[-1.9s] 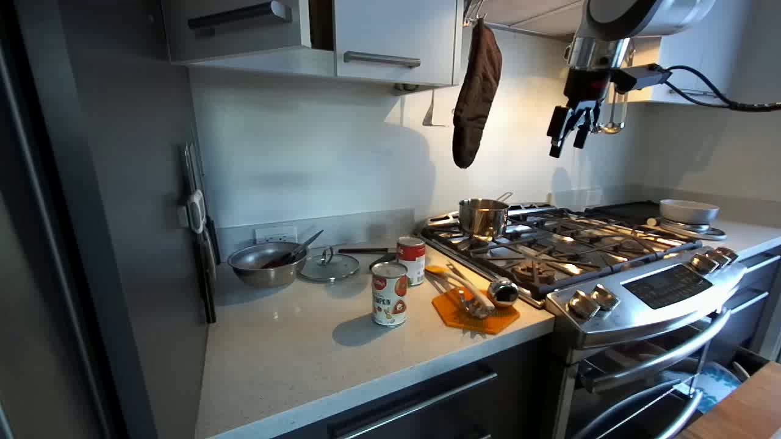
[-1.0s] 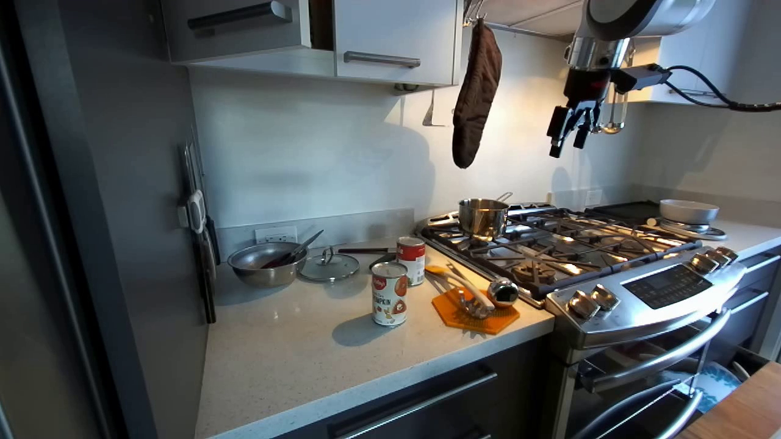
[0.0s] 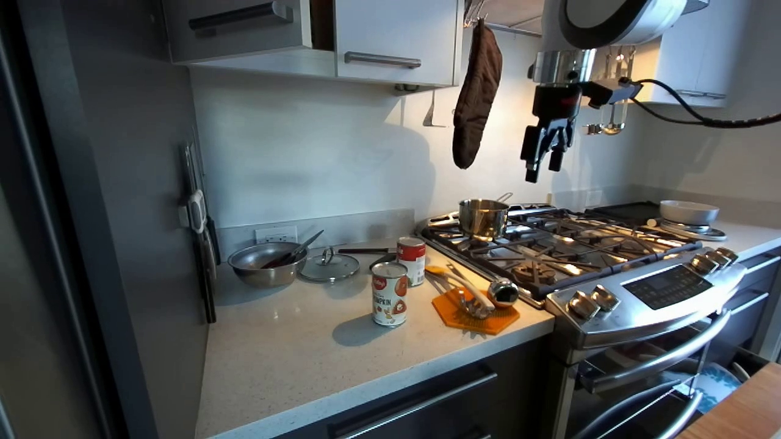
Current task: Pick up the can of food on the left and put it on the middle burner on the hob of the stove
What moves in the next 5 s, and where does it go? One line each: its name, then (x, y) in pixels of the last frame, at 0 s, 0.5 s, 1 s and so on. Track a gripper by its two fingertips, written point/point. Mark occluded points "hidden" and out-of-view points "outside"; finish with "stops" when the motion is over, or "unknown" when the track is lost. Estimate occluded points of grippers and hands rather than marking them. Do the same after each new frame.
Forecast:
gripper: (552, 170)/(532, 181) (525, 205)/(503, 218) (482, 214)/(458, 227) (453, 219)/(427, 230) (451, 219)/(425, 229) (431, 235)/(403, 244) (415, 252)/(386, 260) (408, 260)/(379, 268) (407, 264)/(378, 273) (406, 270)/(377, 281) (401, 274)/(374, 285)

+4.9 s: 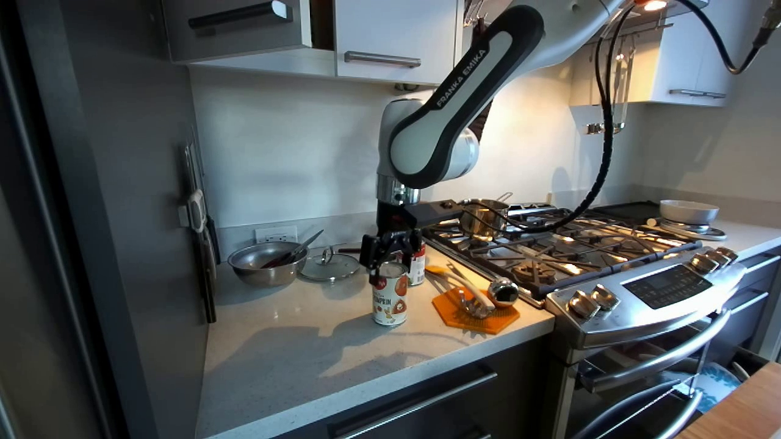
white food can with tomato pictures: (389, 294) (388, 294) (394, 282) (413, 244) (445, 207) (482, 179) (511, 166) (538, 161) (547, 160) (542, 157) (540, 151)
gripper: (403, 272)/(374, 284) (399, 275)/(374, 284) (407, 271)/(380, 281) (423, 227)/(393, 231) (464, 192)/(434, 189) (502, 167)/(472, 160) (538, 158)/(507, 149) (568, 154)/(538, 145) (567, 154)/(537, 145) (565, 156)/(535, 147) (553, 144)/(526, 134)

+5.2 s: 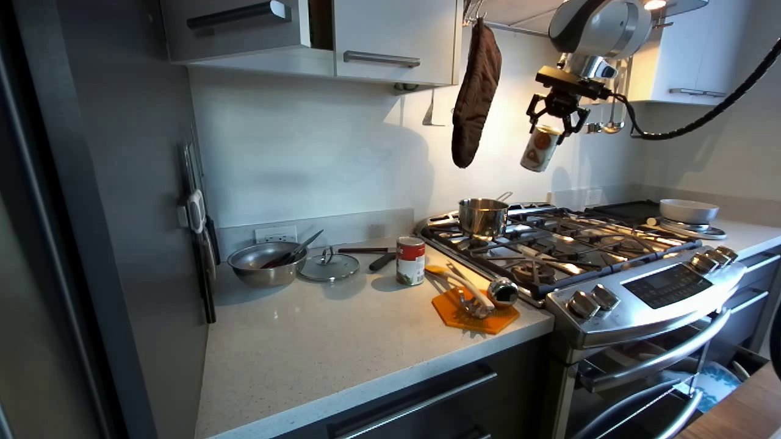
white food can with tomato pictures: (541, 148) (570, 160) (593, 177) (593, 178) (610, 191) (620, 207) (622, 218) (612, 221) (607, 224) (606, 227) (604, 230)
gripper: (558, 145)/(533, 135) (589, 155)/(564, 148) (610, 170)/(584, 164) (608, 171)/(582, 165) (626, 184)/(599, 180) (643, 203)/(615, 199) (639, 211)/(610, 207) (627, 214)/(599, 209) (625, 219)/(597, 213) (622, 223)/(595, 217) (620, 225)/(593, 219)

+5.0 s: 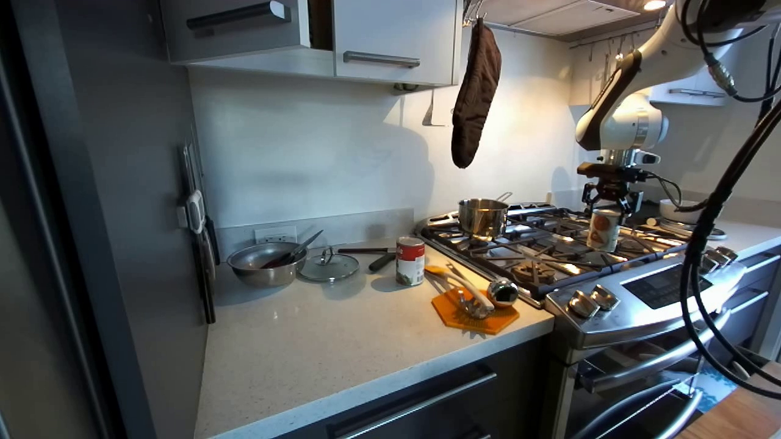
gripper: (620, 225)/(593, 219) (618, 225)/(592, 218) (620, 223)/(589, 216) (627, 220)/(594, 214) (637, 218)/(601, 215) (632, 223)/(596, 220) (626, 224)/(590, 221) (621, 223)/(587, 220) (619, 225)/(589, 222) (615, 224)/(586, 221) (612, 220)/(583, 216)

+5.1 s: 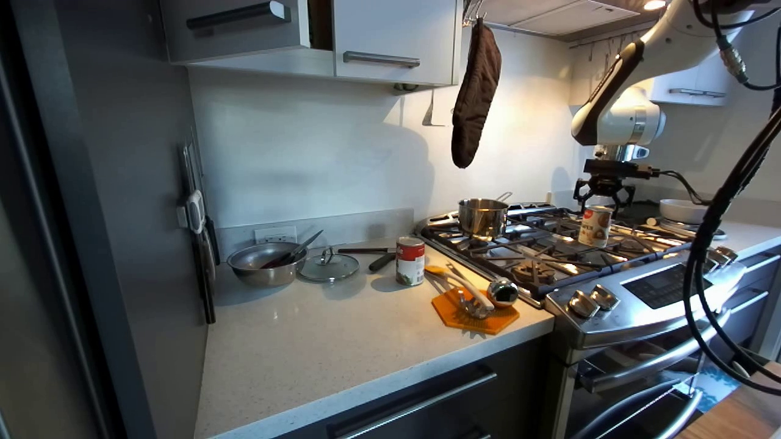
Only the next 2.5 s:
gripper: (612, 219)/(584, 215) (614, 220)/(585, 216) (617, 221)/(588, 217) (620, 219)/(587, 214) (620, 214)/(587, 209) (646, 204)/(609, 203)

